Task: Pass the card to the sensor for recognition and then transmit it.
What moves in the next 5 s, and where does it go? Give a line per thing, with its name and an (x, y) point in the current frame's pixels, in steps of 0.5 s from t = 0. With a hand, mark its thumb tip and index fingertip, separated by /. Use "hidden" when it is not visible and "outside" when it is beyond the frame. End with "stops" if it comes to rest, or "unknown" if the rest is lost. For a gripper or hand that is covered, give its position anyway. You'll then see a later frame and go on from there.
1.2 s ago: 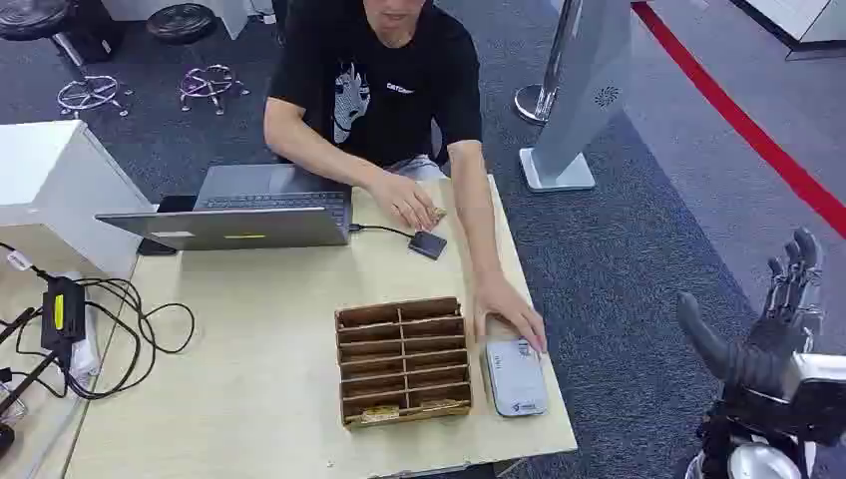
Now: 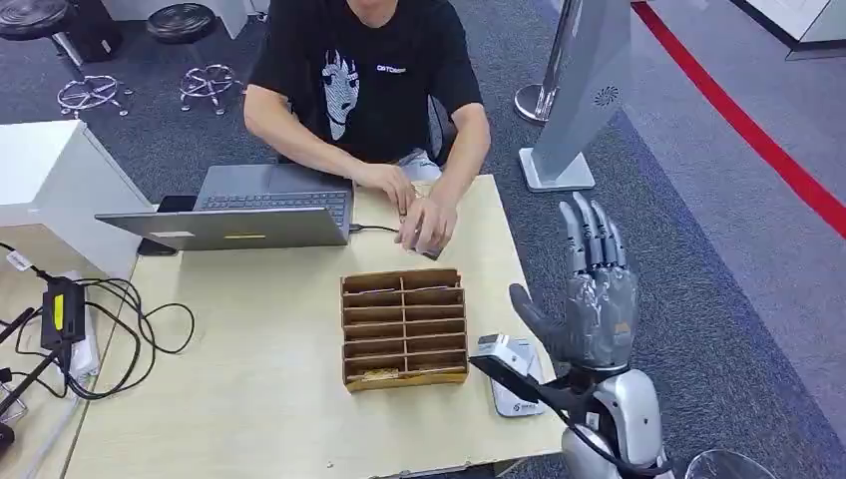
yellow printed card: hidden (411, 201) (438, 234) (454, 273) (456, 271) (498, 281) (540, 291) (582, 300) (570, 341) (542, 360) (537, 324)
white card reader: (517, 377) (517, 377) (517, 377) (517, 377) (517, 377) (517, 377) (517, 377) (517, 377) (517, 377) (500, 376) (488, 376)
robot hand: (516, 287)/(564, 204) (457, 304)/(468, 228) (460, 290)/(461, 212) (462, 295)/(457, 229) (468, 287)/(460, 247) (508, 294)/(505, 262) (547, 301)/(551, 276) (587, 308)/(596, 290) (579, 347)/(585, 328) (552, 363)/(552, 344) (542, 329)/(541, 310)
human hand on the left: (411, 192)/(410, 209) (395, 181)/(403, 192) (424, 202)/(432, 216) (443, 239)/(455, 252) (442, 242)/(452, 254) (414, 210)/(422, 221) (386, 177)/(392, 187) (358, 144)/(362, 153) stops
human hand on the right: (399, 239)/(407, 249) (478, 156)/(486, 164) outside outside outside outside outside (419, 179)/(430, 185) (419, 179)/(430, 185) (419, 179)/(430, 185) (440, 162)/(449, 169)

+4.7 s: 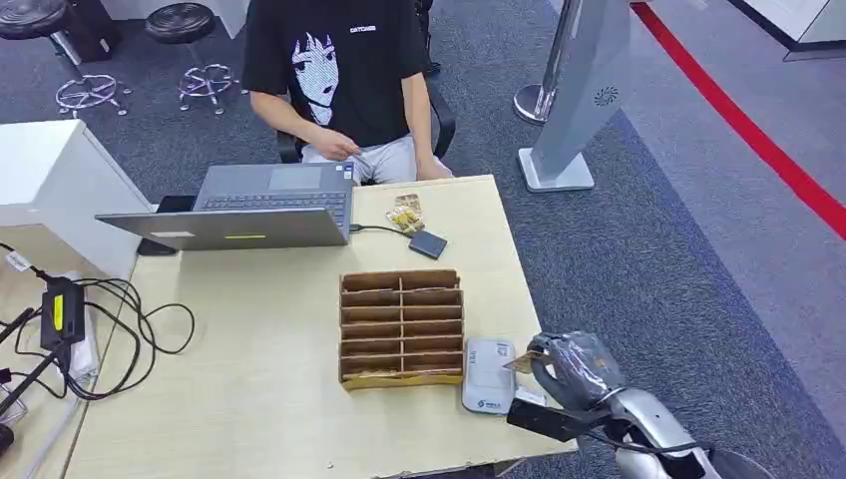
yellow printed card: (526, 361) (544, 298) (475, 204) (417, 188) hidden (406, 211) (406, 215) (413, 209) stops
robot hand: (535, 364)/(533, 345) (546, 305)/(547, 287) (485, 212)/(483, 192) (419, 198)/(414, 171) (409, 236)/(401, 162) (431, 281)/(436, 189) (452, 304)/(452, 219) (447, 296)/(445, 217) (442, 294)/(440, 217) (433, 295)/(430, 216) (421, 304)/(419, 224)
human hand on the right: (419, 179)/(430, 185) (454, 151)/(462, 158) (440, 168)/(454, 175) (413, 168)/(422, 182) (406, 165)/(420, 178) (400, 202)/(418, 207) (385, 219)/(422, 236) (399, 210)/(423, 227) (433, 201)/(451, 213) (439, 201)/(455, 211) (439, 202)/(452, 218)

